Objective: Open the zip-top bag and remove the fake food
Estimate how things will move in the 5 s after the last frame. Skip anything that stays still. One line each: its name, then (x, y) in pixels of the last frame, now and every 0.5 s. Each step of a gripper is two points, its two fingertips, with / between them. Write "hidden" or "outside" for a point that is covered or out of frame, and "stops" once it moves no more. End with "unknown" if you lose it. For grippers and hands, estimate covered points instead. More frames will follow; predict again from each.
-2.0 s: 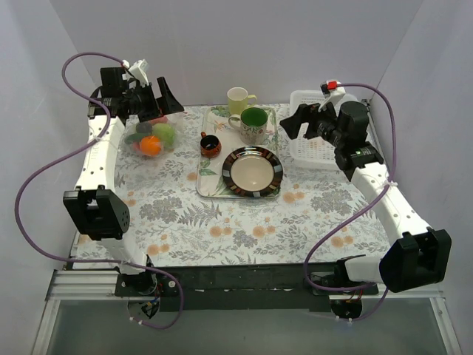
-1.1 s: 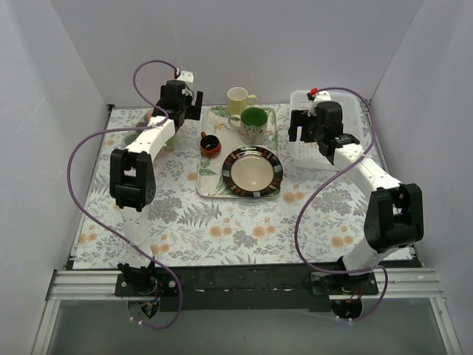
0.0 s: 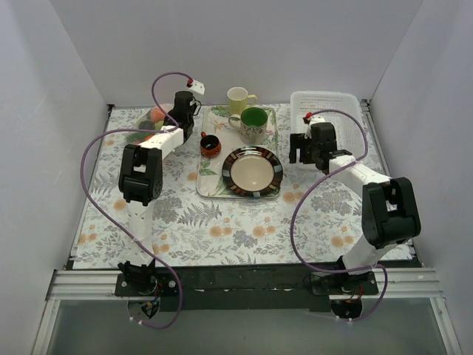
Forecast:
clear zip-top bag with orange seal: (152, 128) (173, 125) (191, 111) (193, 112) (179, 119) (187, 118) (181, 120) (186, 122) (178, 133) (172, 167) (173, 190)
white perforated plastic basket: (327, 130) (334, 152) (320, 168) (319, 177) (323, 171) (318, 185) (273, 203) (249, 229) (254, 223) stops
red-yellow fake peach: (157, 115) hidden (192, 95) (196, 94) (183, 105) (191, 100) (186, 106) (191, 104) (182, 117) (179, 152) (181, 178)
green fake cabbage: (163, 129) (175, 123) (186, 116) (188, 117) (168, 122) (183, 123) (172, 124) (180, 126) (170, 139) (163, 174) (162, 197)
fake orange: (150, 141) (161, 141) (171, 134) (175, 136) (151, 135) (168, 141) (154, 136) (164, 142) (153, 151) (144, 181) (143, 199)
small green fake fruit: hidden hidden (205, 112) (209, 112) (188, 127) (205, 120) (193, 128) (204, 125) (195, 135) (189, 172) (189, 198)
dark purple fake fruit: (146, 126) hidden (211, 93) (215, 92) (204, 113) (213, 100) (207, 112) (214, 105) (205, 118) (203, 157) (206, 188)
pink fake fruit: hidden hidden (192, 133) (198, 134) (169, 143) (189, 142) (173, 143) (187, 146) (176, 153) hidden hidden
robot's left gripper: (178, 108)/(181, 109) (170, 81)/(173, 81) (175, 72)/(178, 73) (177, 72)/(180, 72) (173, 74)/(177, 75) (175, 76)/(179, 77) (175, 77)/(179, 78) (176, 76)/(180, 77) (170, 91)/(173, 92) (160, 144)/(164, 146) (168, 164)/(171, 166)
robot's right gripper: (291, 155)/(310, 154) (304, 181)/(308, 181) (284, 211)/(289, 210) (274, 172)/(293, 171) (283, 159)/(284, 159) (284, 171)/(286, 171) (248, 219)/(249, 217) (231, 251)/(232, 248) (235, 263)/(238, 240) (201, 197)/(211, 166) (187, 172)/(189, 147)

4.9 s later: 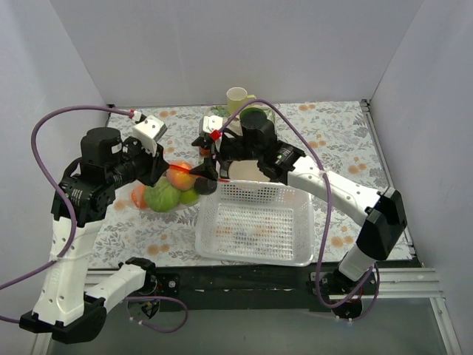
clear zip-top bag with orange seal: (172, 187) (175, 200) (173, 197) (176, 194) (183, 187) (191, 181) (195, 185) (196, 186) (190, 191) stops
red-yellow fake peach: (180, 175) (183, 189) (183, 189) (185, 185) (193, 181) (202, 175) (205, 179) (205, 180) (202, 184) stops
green fake cabbage: (162, 195) (163, 206) (161, 202) (163, 196) (170, 189) (177, 182) (180, 188) stops
fake orange: (143, 196) (144, 210) (142, 201) (145, 195) (154, 184) (163, 177) (163, 185) (164, 187) (158, 189) stops
small green fake fruit: (189, 195) (190, 210) (186, 210) (188, 205) (194, 200) (200, 195) (204, 199) (204, 200) (199, 206) stops
dark purple fake fruit: (205, 185) (207, 199) (206, 203) (208, 197) (213, 196) (220, 192) (225, 194) (225, 195) (220, 201) stops
pink fake fruit: hidden (170, 220) hidden hidden hidden hidden hidden hidden (180, 205) stops
robot's left gripper: (167, 162)/(170, 164) (169, 167)/(173, 169) (172, 166)/(175, 168) (176, 164)/(178, 166) (157, 145)/(183, 166) (158, 159)/(180, 187) (175, 152)/(184, 167) (181, 165)/(183, 168) stops
robot's right gripper: (188, 172)/(191, 146) (182, 176)/(179, 154) (179, 182)/(176, 165) (173, 174)/(171, 165) (177, 168)/(177, 168) (190, 160)/(190, 160) (193, 165)/(193, 165) (193, 166)/(193, 166) (193, 167)/(186, 142) (184, 157)/(184, 140) (183, 166)/(182, 156)

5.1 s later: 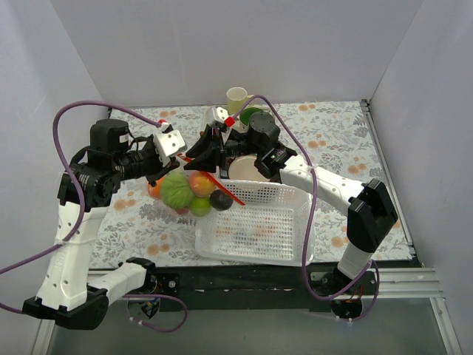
clear zip-top bag with orange seal: (190, 188) (190, 187) (190, 187) (190, 186) (189, 183) (187, 178) (181, 168) (178, 165) (177, 158) (152, 178) (163, 187)
red-yellow fake peach: (202, 183) (202, 182) (202, 181) (202, 181) (201, 177) (198, 171) (195, 162) (190, 158) (184, 149) hidden (171, 177)
green fake cabbage: (177, 190) (177, 189) (177, 189) (176, 189) (176, 185) (173, 180) (169, 167) (164, 163) (161, 158) (153, 177) (155, 191)
fake orange: (157, 187) (157, 187) (157, 187) (157, 187) (156, 184) (153, 178) (149, 164) (147, 159) (144, 157) (134, 196) hidden
small green fake fruit: (200, 206) (200, 205) (200, 205) (200, 204) (199, 200) (196, 194) (189, 185) (186, 182) (184, 174) (163, 172) (169, 192)
dark purple fake fruit: (221, 200) (221, 198) (221, 198) (221, 198) (221, 193) (217, 187) (212, 181) (207, 178) (204, 165) (169, 155) (185, 179)
pink fake fruit: (181, 206) (181, 205) (181, 205) (181, 204) (181, 201) (178, 195) (170, 183) (167, 180) (164, 177) (152, 195) (140, 200)
robot's left gripper: (181, 164)/(181, 164) (180, 163)/(180, 164) (180, 163)/(180, 164) (180, 162)/(180, 163) (179, 157)/(180, 158) (176, 151)/(177, 152) (173, 138)/(174, 138) (167, 130)/(168, 131) (159, 124)/(160, 124) (141, 152)/(142, 152) (155, 174)/(155, 174)
robot's right gripper: (183, 167)/(182, 158) (182, 165)/(180, 153) (181, 159)/(180, 153) (180, 154)/(180, 153) (182, 151)/(182, 151) (199, 160)/(199, 159) (210, 164)/(210, 164) (215, 174)/(215, 173) (221, 189)/(224, 176) (199, 162)/(208, 141) (185, 163)/(195, 148)

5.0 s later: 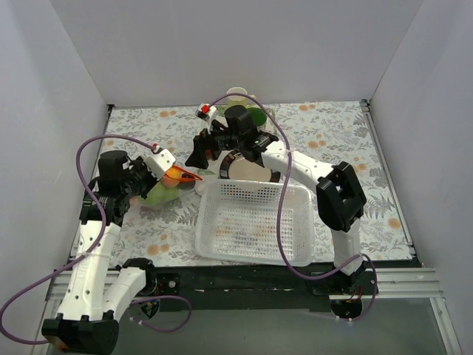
clear zip-top bag with orange seal: (164, 188) (164, 190) (164, 192) (157, 197) (154, 204) (158, 204) (160, 205) (156, 205) (148, 201) stops
red-yellow fake peach: (171, 177) (173, 180) (173, 182) (170, 180) (169, 178) (172, 181) (172, 184) (171, 185) (167, 192) (166, 203) (166, 205)
green fake cabbage: (155, 192) (155, 194) (156, 196) (157, 200) (161, 204) (166, 211) (168, 211) (161, 211) (149, 208) stops
fake orange: hidden hidden hidden (133, 210) (137, 219) (140, 224) (142, 221) (136, 219) (124, 205) (123, 201) (121, 202)
small green fake fruit: (169, 193) (170, 195) (170, 197) (171, 198) (172, 199) (177, 203) (180, 203) (176, 205) (169, 206) hidden (159, 194)
robot's left gripper: (155, 174)/(156, 175) (158, 178)/(159, 179) (159, 179)/(160, 180) (159, 179)/(160, 180) (151, 168)/(171, 191) (117, 191)/(143, 202) (130, 201)/(151, 202) (147, 195)/(152, 194) (140, 175)/(141, 175) (141, 177)/(142, 177) (139, 180)/(140, 180)
robot's right gripper: (185, 163)/(195, 149) (191, 174)/(191, 174) (178, 179)/(178, 179) (172, 184)/(180, 174) (167, 187)/(176, 176) (174, 196)/(184, 184) (174, 194)/(184, 178) (170, 199)/(178, 183) (179, 211)/(184, 194) (173, 199)/(178, 186) (179, 207)/(185, 186)

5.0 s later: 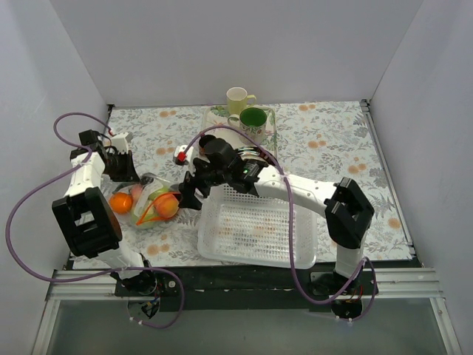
red-yellow fake peach: (166, 205) (166, 205) (168, 205) (176, 214) (181, 206) (201, 196) (223, 204) (237, 221) (255, 235) (267, 236) (275, 225)
green fake cabbage: (149, 206) (149, 207) (148, 210) (151, 214) (152, 205) (153, 197) (155, 201) (154, 201) (155, 202) (158, 204) (160, 207)
fake orange: (120, 203) (120, 203) (121, 204) (123, 207) (123, 203) (125, 199) (127, 203) (127, 206) (129, 207) (134, 209) (136, 211)
small green fake fruit: (159, 194) (158, 195) hidden hidden (157, 188) (155, 180) (154, 180) (153, 180) (153, 182) (159, 185) (163, 189)
pink fake fruit: (137, 192) (137, 192) (137, 194) (140, 196) (136, 190) (132, 184) (130, 187) (128, 191) (130, 193) (137, 196) (141, 198)
robot's left gripper: (139, 180)/(140, 180) (138, 180)/(139, 180) (140, 180)/(141, 180) (141, 183)/(141, 183) (137, 179)/(137, 179) (134, 170)/(134, 170) (137, 173)/(137, 173) (134, 182)/(135, 182) (135, 183)/(136, 183) (143, 186)/(144, 186) (158, 192)/(159, 192)
robot's right gripper: (178, 206)/(184, 184) (177, 223)/(184, 203) (163, 213)/(171, 193) (173, 225)/(182, 207) (175, 219)/(183, 201) (182, 194)/(193, 173) (215, 202)/(231, 182) (208, 185)/(210, 182) (177, 194)/(177, 194) (166, 214)/(173, 195) (163, 218)/(170, 200)

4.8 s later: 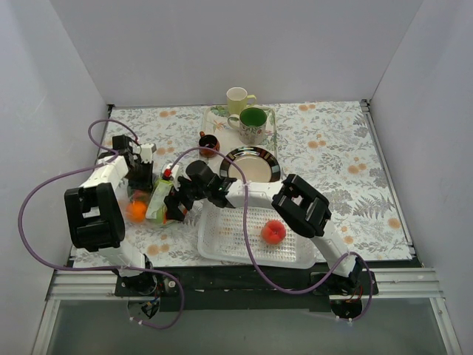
red-yellow fake peach: (273, 232) (277, 222) (282, 229) (287, 237) (284, 244) (286, 248) (289, 249) (290, 249) (290, 249) (290, 249) (293, 251)
green fake cabbage: (160, 205) (162, 206) (173, 196) (183, 185) (215, 190) (246, 223) (261, 237) (263, 234) (262, 236) (262, 236) (265, 237)
fake orange: (136, 211) (136, 211) (131, 209) (127, 208) (126, 207) (128, 206) (129, 205) (129, 205) (130, 206) (133, 210) (134, 211)
small green fake fruit: (160, 186) (165, 190) (162, 191) (158, 191) (158, 193) (158, 192) (158, 191) (158, 191) (156, 189) (158, 189) (165, 197)
pink fake fruit: (140, 197) (142, 198) (136, 194) (131, 191) (129, 190) (133, 188) (133, 187) (132, 187) (132, 188) (134, 191) (134, 192)
robot's left gripper: (153, 191)/(154, 191) (158, 193)/(159, 193) (126, 179)/(127, 179) (128, 180)/(129, 180) (129, 180)/(130, 180) (136, 177)/(136, 177) (136, 178)/(137, 178) (135, 178)/(136, 178) (136, 178)/(137, 178) (142, 183)/(143, 183) (122, 168)/(140, 172)
robot's right gripper: (165, 216)/(172, 197) (163, 220)/(169, 202) (168, 208)/(172, 197) (184, 194)/(189, 182) (225, 192)/(233, 179) (214, 193)/(227, 170) (184, 201)/(190, 187) (171, 208)/(179, 190) (172, 204)/(182, 184) (169, 199)/(180, 180) (174, 197)/(183, 182)

